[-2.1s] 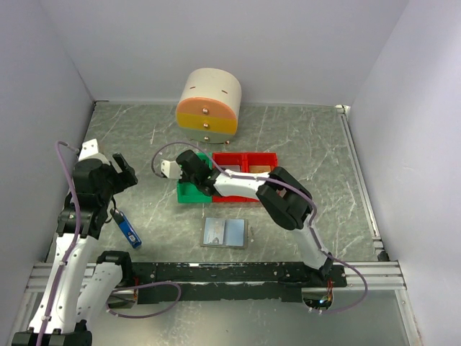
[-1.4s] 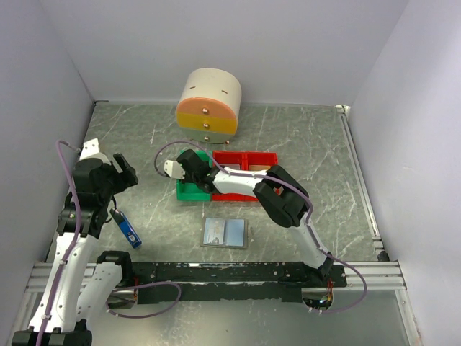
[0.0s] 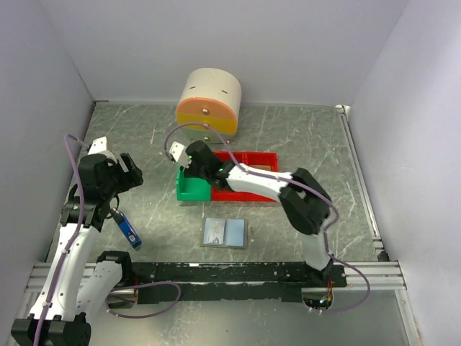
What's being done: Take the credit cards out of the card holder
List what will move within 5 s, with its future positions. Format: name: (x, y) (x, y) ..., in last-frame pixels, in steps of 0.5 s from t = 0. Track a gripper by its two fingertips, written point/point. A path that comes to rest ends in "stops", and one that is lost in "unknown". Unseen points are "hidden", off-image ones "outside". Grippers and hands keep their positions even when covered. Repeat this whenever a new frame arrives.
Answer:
robot's left gripper: (119, 178)/(140, 171) (132, 176)/(152, 172) (162, 197)/(179, 193) (192, 216)/(208, 215) (198, 223)/(214, 223) (205, 233)/(215, 234) (206, 236)/(211, 236) stops
robot's right gripper: (198, 167)/(202, 158) (223, 182)/(235, 178) (223, 222)/(232, 224) (218, 221)/(225, 224) (219, 228)/(225, 230) (220, 229)/(224, 231) (222, 230)/(224, 231) (223, 231)/(224, 231) (226, 231)/(227, 231) (224, 231)/(226, 232) (228, 230)/(229, 231)

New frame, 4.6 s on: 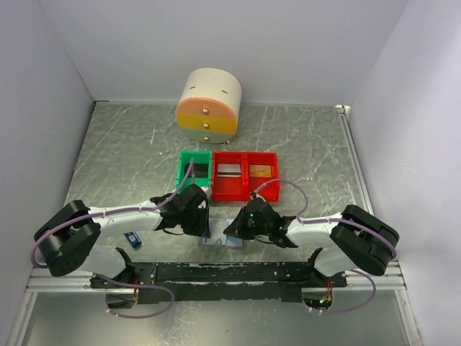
silver credit card: (215, 232) (217, 232) (219, 232) (220, 232) (221, 232) (220, 232) (220, 231) (220, 230) (224, 226) (228, 223) (233, 217)
robot's left gripper: (205, 235)/(210, 236) (204, 231)/(209, 231) (205, 223)/(218, 224) (213, 234)/(219, 235) (213, 234)/(216, 235) (212, 234)/(216, 234) (212, 234)/(215, 234) (212, 234)/(215, 234) (212, 234)/(215, 234) (210, 233)/(214, 234) (202, 222)/(212, 223)
robot's right gripper: (225, 232)/(226, 232) (230, 230)/(230, 231) (230, 230)/(231, 230) (230, 230)/(231, 231) (228, 232)/(230, 233) (225, 231)/(226, 232) (223, 228)/(226, 230) (221, 228)/(222, 228) (224, 226)/(228, 229) (228, 225)/(229, 225) (236, 216)/(237, 217)

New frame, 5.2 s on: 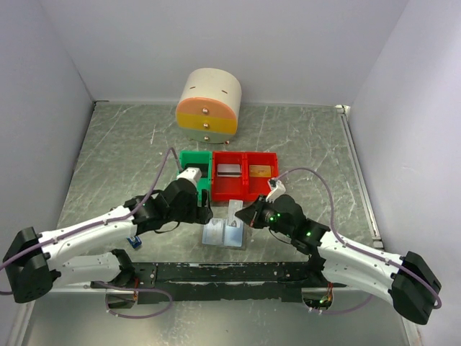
silver credit card: (235, 213) (226, 210) (230, 195) hidden hidden hidden hidden hidden hidden hidden hidden
robot's left gripper: (193, 211)/(213, 215) (158, 186)/(182, 185) (137, 180)/(162, 177) (132, 180)/(158, 177) (126, 178)/(153, 174) stops
robot's right gripper: (236, 213)/(237, 213) (228, 212)/(229, 211) (236, 188)/(237, 187) (260, 161)/(261, 161) (225, 172)/(225, 171) (227, 170)/(227, 169) (229, 165)/(229, 164) (228, 170)/(229, 168) (229, 173)/(230, 166) (229, 176)/(231, 166) (221, 163)/(226, 159)

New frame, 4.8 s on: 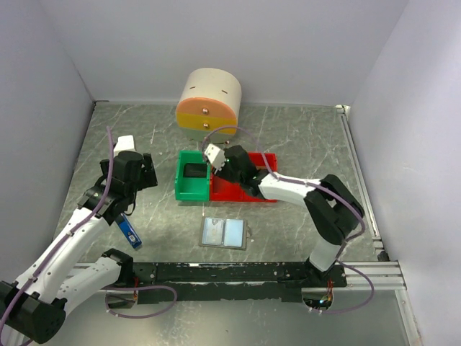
robot's right gripper: (226, 170)/(232, 161) (222, 177)/(225, 177) (223, 184)/(226, 183) (225, 177)/(229, 177) (223, 174)/(227, 174) (215, 171)/(228, 171) (213, 211)/(230, 210) (210, 224)/(228, 224) (209, 227)/(224, 226) (211, 227)/(217, 226) (215, 227)/(216, 227)

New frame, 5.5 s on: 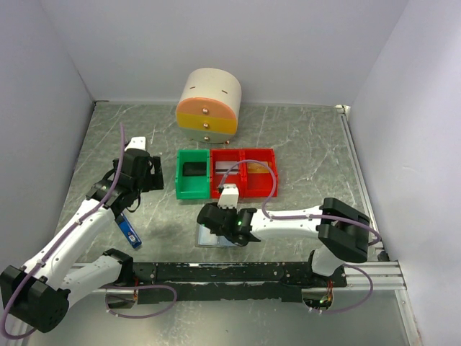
robot's left gripper: (133, 180)/(158, 178) (133, 180)/(158, 178) (134, 180)/(159, 178) (140, 182)/(165, 180) (186, 222)/(200, 220) (203, 229)/(211, 229) (195, 225)/(204, 224) (198, 236)/(206, 235) (201, 237)/(208, 237) (206, 238)/(209, 237) (208, 236)/(213, 235)
robot's right gripper: (213, 224)/(221, 223) (202, 225)/(219, 225) (203, 226)/(219, 225) (205, 226)/(220, 226) (206, 225)/(220, 226) (206, 225)/(220, 227) (206, 225)/(220, 227) (207, 225)/(220, 227) (207, 225)/(220, 227) (207, 226)/(220, 228) (211, 216)/(228, 219)

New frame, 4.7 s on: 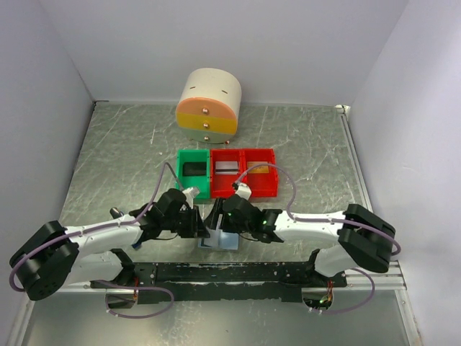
robot's left gripper: (207, 236)/(210, 236) (210, 238)/(217, 238) (224, 239)/(234, 241) (214, 231)/(226, 233) (205, 229)/(218, 229) (216, 240)/(225, 241) (220, 241)/(225, 242) (221, 241)/(225, 241) (222, 243)/(227, 242) (223, 238)/(226, 237) (224, 237)/(224, 237)
robot's right gripper: (205, 222)/(220, 224) (223, 215)/(239, 220) (232, 215)/(248, 222) (230, 217)/(239, 220) (223, 226)/(228, 227) (229, 230)/(234, 231) (231, 229)/(236, 231) stops

